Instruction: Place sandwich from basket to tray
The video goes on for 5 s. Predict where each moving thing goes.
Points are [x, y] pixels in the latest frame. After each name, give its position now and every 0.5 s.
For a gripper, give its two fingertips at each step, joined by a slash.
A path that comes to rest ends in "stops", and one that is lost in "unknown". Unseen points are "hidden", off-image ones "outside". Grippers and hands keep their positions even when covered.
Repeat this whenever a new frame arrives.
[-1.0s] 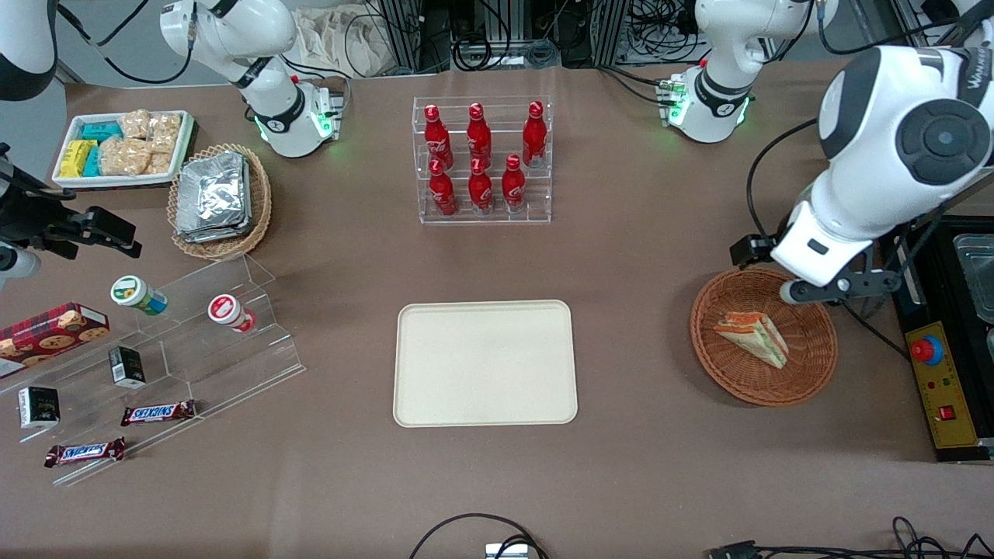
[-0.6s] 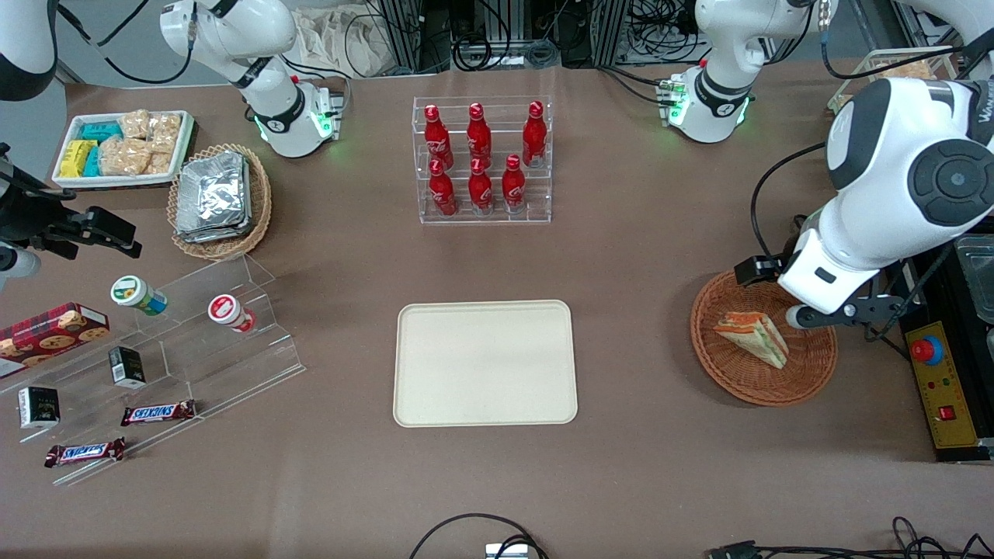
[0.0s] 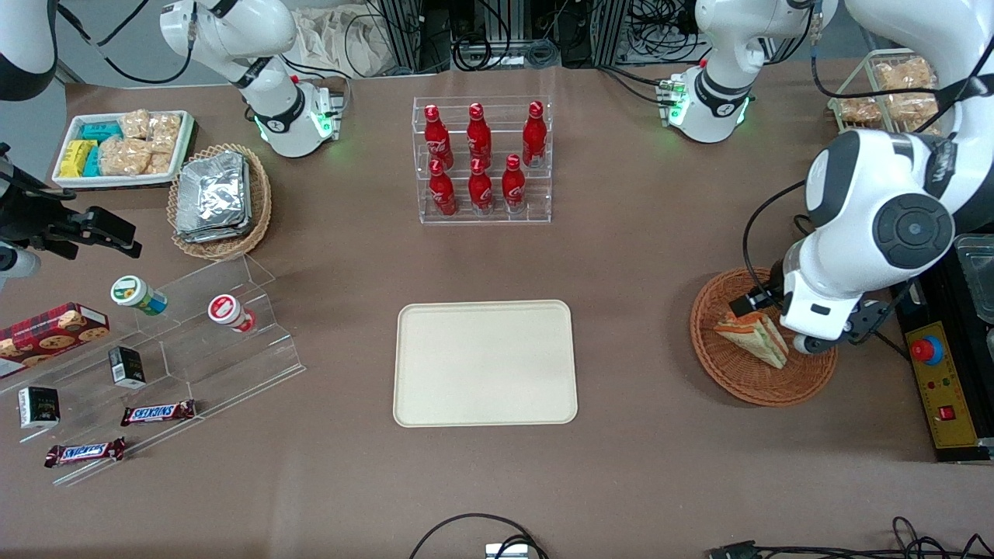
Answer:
triangular sandwich: [753, 337] [753, 337] [753, 337] [753, 337] [753, 337] [755, 335] [758, 324] [702, 315] [590, 345] [550, 364] [550, 370]
gripper: [741, 308]/[787, 284] [737, 317]/[770, 284] [757, 333]/[783, 297] [747, 332]/[770, 296] [749, 334]/[771, 301] [758, 334]/[764, 324] [767, 327]/[774, 318] [702, 314]/[711, 309] [565, 324]/[573, 323] [551, 352]/[558, 352] [550, 355]/[561, 355]

